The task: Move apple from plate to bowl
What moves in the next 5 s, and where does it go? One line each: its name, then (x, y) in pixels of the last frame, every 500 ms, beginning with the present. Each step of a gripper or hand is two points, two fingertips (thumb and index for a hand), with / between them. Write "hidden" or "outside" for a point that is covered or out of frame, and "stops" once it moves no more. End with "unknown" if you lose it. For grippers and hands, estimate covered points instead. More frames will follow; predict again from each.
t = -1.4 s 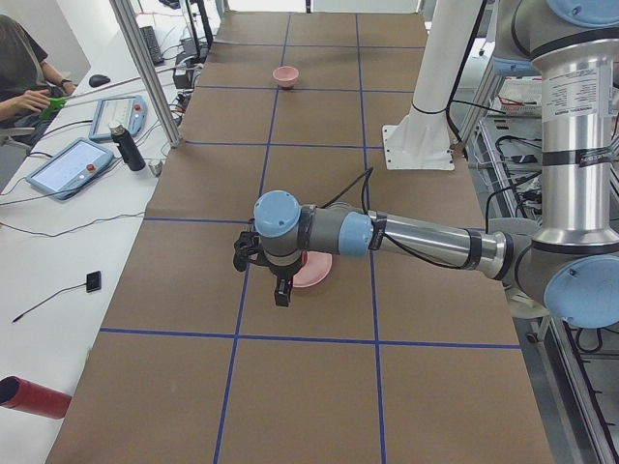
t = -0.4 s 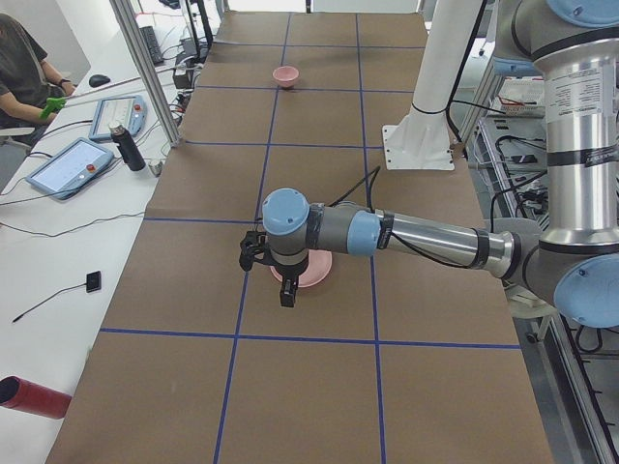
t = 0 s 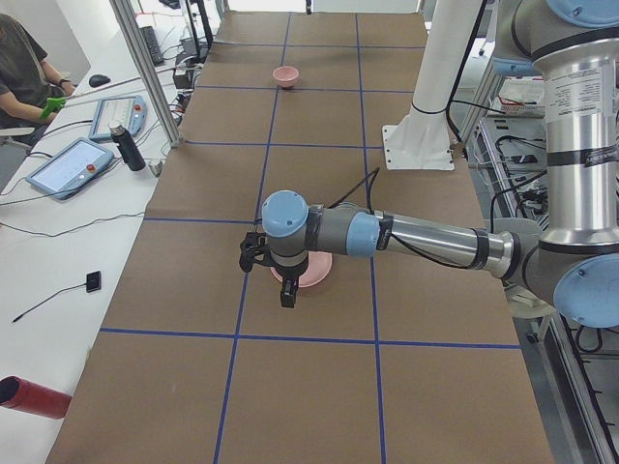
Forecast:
small pink bowl: (285, 76) (285, 76) (285, 76) (285, 76) (285, 76) (285, 76) (281, 89) (277, 104) (276, 118) (278, 131) (278, 134)
robot's left gripper: (291, 301)/(297, 269) (290, 300)/(296, 267) (290, 300)/(297, 268) (290, 301)/(297, 268) (290, 300)/(296, 268) (290, 301)/(296, 268) (290, 301)/(297, 268) (283, 294)/(292, 262) (280, 285)/(288, 254) (284, 272)/(290, 243) (281, 257)/(287, 232)
robot's right gripper: (308, 16)/(307, 10) (308, 30)/(305, 25) (298, 55)/(296, 47) (289, 67)/(288, 60) (285, 74)/(284, 66) (285, 78)/(285, 74) (280, 78)/(280, 77) (277, 99)/(277, 98) (276, 120)/(277, 120) (280, 129)/(281, 129) (280, 131)/(281, 130)

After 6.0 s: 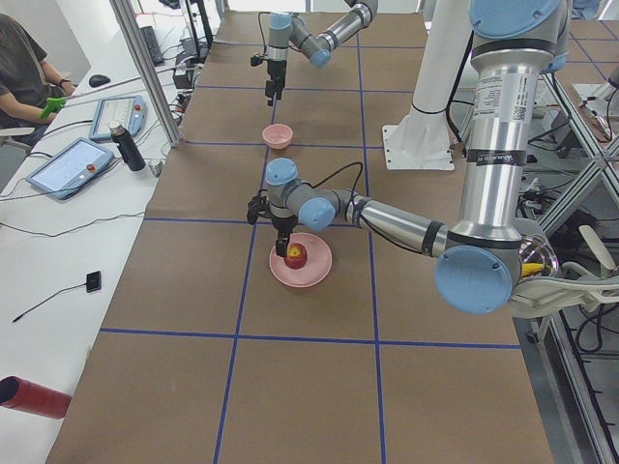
red-yellow apple: (296, 255) (296, 255) (296, 255) (296, 255) (296, 255) (294, 225) (289, 194) (282, 162) (275, 130) stops
hand on the right: (68, 94)/(73, 94) (68, 94)/(73, 94) (68, 94)/(73, 94) (68, 94)/(73, 94) (68, 94)/(73, 94) (68, 94)/(73, 94) (68, 94)/(73, 94) (68, 94)/(73, 94) (68, 94)/(73, 94) (52, 73)/(56, 71) (31, 44)/(32, 40)
robot's left gripper: (284, 256)/(289, 234) (287, 261)/(292, 238) (292, 264)/(295, 241) (293, 269)/(296, 246) (294, 265)/(296, 246) (296, 242)/(299, 222) (285, 185)/(284, 167) (278, 141)/(276, 126) (274, 127)/(271, 114) (277, 132)/(274, 119) (280, 135)/(277, 122)
robot's right gripper: (269, 105)/(276, 99) (267, 100)/(275, 95) (269, 99)/(277, 93) (273, 94)/(280, 89) (273, 69)/(280, 65) (281, 42)/(285, 38) (286, 28)/(286, 21) (289, 25)/(287, 16) (291, 26)/(289, 17) (294, 28)/(292, 20) (298, 29)/(296, 22)

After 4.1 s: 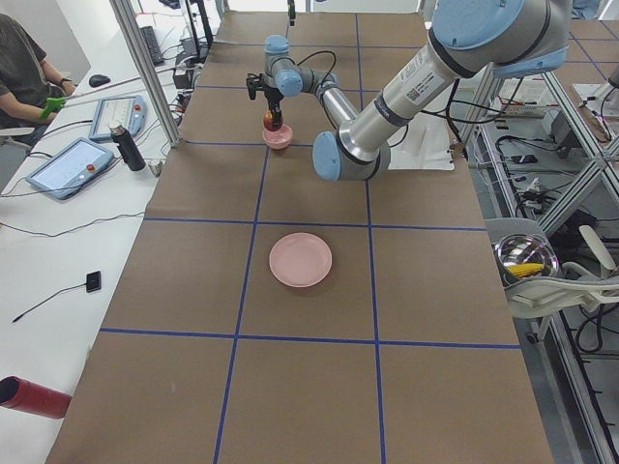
red-yellow apple: (273, 121) (274, 125) (276, 128) (278, 132) stops
hand on the right: (68, 94)/(73, 94) (46, 65)/(49, 62) (24, 36)/(26, 31) (9, 13)/(9, 6) (32, 26)/(35, 25) (53, 39)/(59, 42) (63, 56)/(69, 55) (74, 73)/(80, 69) (77, 73)/(83, 73) (69, 58)/(77, 64) (69, 73)/(76, 77)
robot's left gripper: (275, 128)/(272, 115) (278, 133)/(275, 120) (281, 135)/(278, 123) (280, 137)/(277, 125) (280, 137)/(276, 124) (281, 136)/(277, 122) (289, 170)/(290, 152) (289, 227)/(295, 205) (298, 297)/(303, 268) (301, 317)/(304, 287) (298, 311)/(301, 280)
robot's right gripper: (291, 26)/(289, 17) (295, 28)/(294, 21) (298, 30)/(297, 23) (300, 31)/(298, 24) (300, 31)/(298, 24) (300, 31)/(298, 24) (300, 31)/(298, 23) (300, 31)/(298, 23) (300, 30)/(298, 22) (300, 24)/(299, 16) (307, 22)/(306, 14)

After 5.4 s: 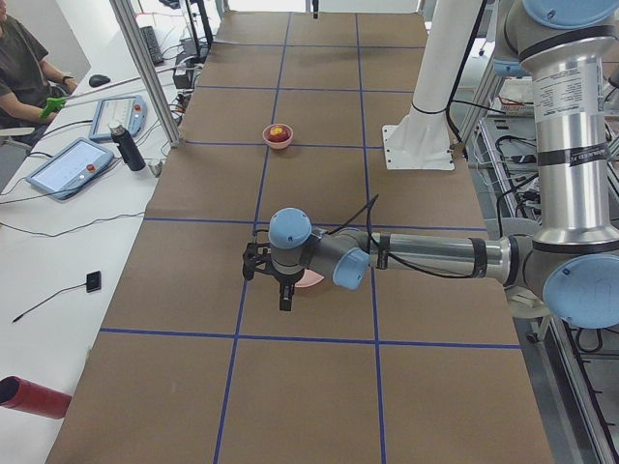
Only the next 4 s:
robot's left gripper: (286, 305)/(290, 274) (283, 310)/(286, 279) (282, 307)/(285, 276) (272, 302)/(276, 271) (272, 307)/(276, 276) (269, 306)/(273, 275) (276, 302)/(277, 270) (279, 306)/(284, 274) (280, 308)/(285, 276)

